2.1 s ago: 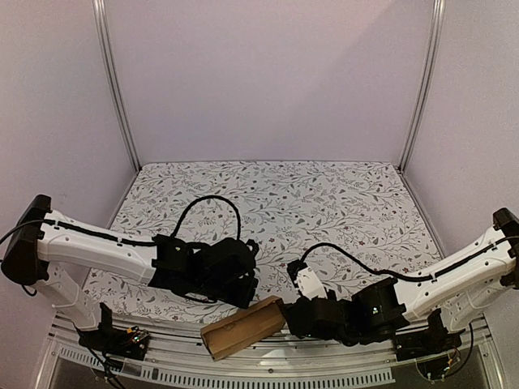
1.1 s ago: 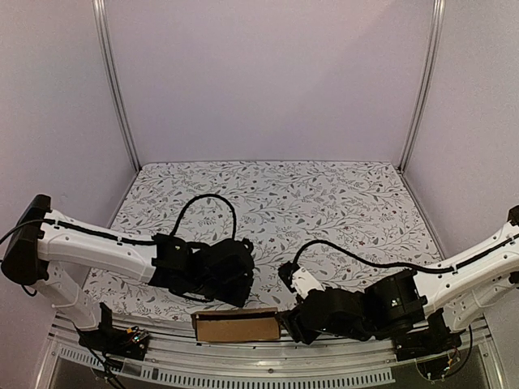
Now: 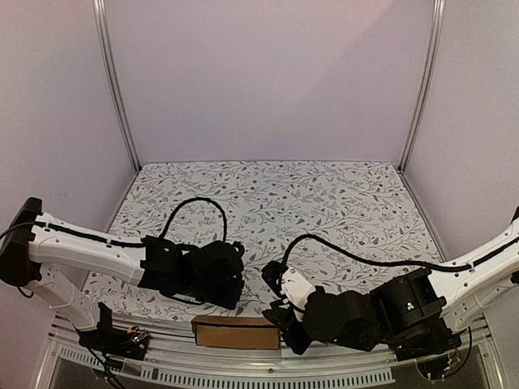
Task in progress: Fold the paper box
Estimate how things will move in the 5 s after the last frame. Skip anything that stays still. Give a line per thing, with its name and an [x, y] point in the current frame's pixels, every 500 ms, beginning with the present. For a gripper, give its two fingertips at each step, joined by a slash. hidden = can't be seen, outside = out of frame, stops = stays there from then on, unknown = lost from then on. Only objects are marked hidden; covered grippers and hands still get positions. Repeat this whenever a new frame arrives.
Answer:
brown cardboard box: [236, 332] [235, 335] [236, 338] [234, 336] [233, 336] [233, 336] [236, 340] [247, 355] stops
robot's left gripper: [239, 295]/[239, 295] [233, 309]/[233, 310] [233, 311]/[233, 311] [230, 315]/[230, 315] [229, 315]/[229, 315] [229, 315]/[229, 315] [230, 315]/[230, 315] [244, 320]/[244, 320] [234, 313]/[242, 315] [196, 310]/[221, 310] [195, 328]/[215, 322]
robot's right gripper: [264, 313]/[270, 306] [251, 320]/[253, 317] [245, 328]/[247, 326] [245, 332]/[246, 331] [245, 334]/[246, 333] [244, 334]/[244, 334] [244, 336]/[244, 336] [260, 364]/[267, 353] [282, 347]/[312, 318] [281, 336]/[307, 322] [257, 350]/[277, 344]

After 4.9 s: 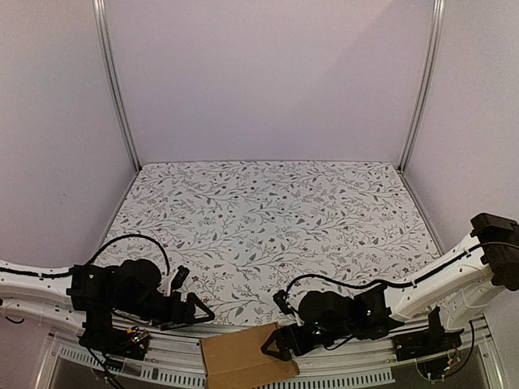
brown cardboard box: [247, 357] [240, 356] [245, 346] [254, 316] [256, 296] [254, 289] [250, 282] [246, 277] [237, 275] [221, 276] [215, 280]
robot's left gripper: [193, 323]/[214, 317] [198, 333]/[219, 328] [193, 316]/[215, 310] [199, 306]/[220, 298] [219, 294]/[234, 283] [222, 287]/[227, 278] [219, 277]/[221, 271] [216, 272]/[215, 267] [213, 268]/[205, 261] [199, 268]/[185, 260] [194, 271]/[179, 264]
robot's right gripper: [263, 350]/[284, 342] [252, 348]/[265, 345] [269, 334]/[272, 334] [286, 297]/[289, 297] [280, 282]/[283, 281] [279, 272]/[284, 272] [273, 270]/[288, 269] [293, 269]/[312, 249] [313, 314]/[310, 254] [292, 281]/[289, 240] [273, 266]/[271, 234]

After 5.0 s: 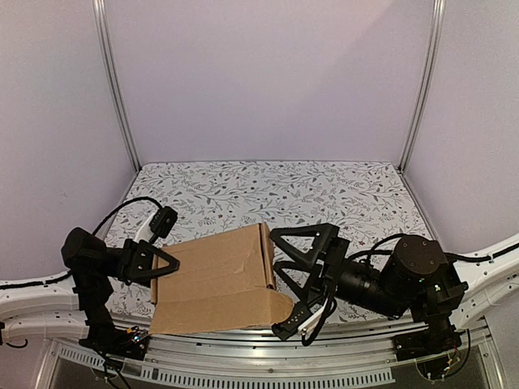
brown cardboard box: [215, 280] [215, 281] [214, 283] [215, 286] [216, 289] [216, 291] [216, 291] [213, 287] [212, 283] [215, 286] [217, 288]
robot's right gripper: [273, 266]/[271, 234] [266, 270]/[263, 241] [253, 274]/[246, 255] [243, 281]/[235, 265] [250, 285]/[242, 258] [270, 273]/[270, 250] [266, 275]/[265, 256] [259, 272]/[259, 254] [256, 271]/[257, 243] [268, 276]/[269, 247] [257, 284]/[253, 263]

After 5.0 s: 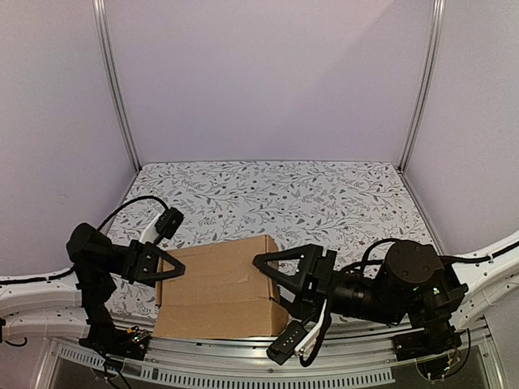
brown cardboard box: [217, 288] [217, 284] [228, 267] [237, 268] [246, 270] [250, 271] [250, 271] [251, 269] [253, 272] stops
robot's left gripper: [199, 276]/[185, 269] [200, 275]/[177, 265] [183, 256]/[167, 254] [163, 242]/[161, 247] [176, 244]/[183, 247] [191, 247]/[199, 249] [205, 257]/[205, 257] [210, 250]/[211, 250] [216, 253]/[216, 253] [218, 253]/[218, 253] [220, 256]/[220, 257]
robot's right gripper: [257, 283]/[253, 263] [256, 282]/[252, 265] [272, 274]/[274, 248] [288, 268]/[290, 239] [287, 282]/[291, 259] [282, 288]/[288, 269] [280, 290]/[286, 271] [278, 285]/[287, 268] [276, 288]/[286, 274] stops

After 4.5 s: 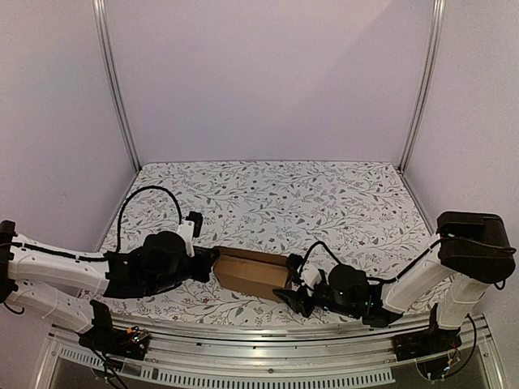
brown cardboard box: [254, 273] [255, 275] [257, 277] [259, 276] [264, 276] stops
robot's left gripper: [218, 253]/[218, 253] [220, 257]/[220, 257] [223, 259]/[223, 259] [224, 260]/[224, 260] [230, 263]/[230, 263] stops
robot's right gripper: [275, 288]/[286, 275] [276, 289]/[287, 276] [278, 290]/[289, 277] [280, 289]/[293, 275] [279, 288]/[298, 269] [289, 278]/[314, 254] [321, 250]/[345, 235] [315, 263]/[333, 253] [306, 266]/[318, 259] [310, 266]/[313, 265] [310, 265]/[310, 265]

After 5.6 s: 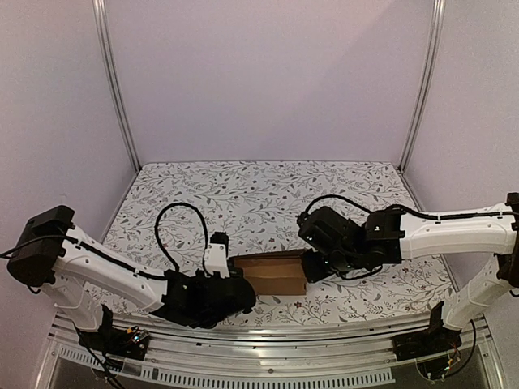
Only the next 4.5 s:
robot's right gripper: [307, 263]/[307, 263] [309, 263]/[309, 263] [308, 265]/[308, 265] [310, 265]/[310, 265] [314, 269]/[314, 269] [315, 269]/[322, 268] [312, 252]/[320, 251] [312, 259]/[317, 257] [313, 259]/[313, 259] [313, 271]/[313, 271]

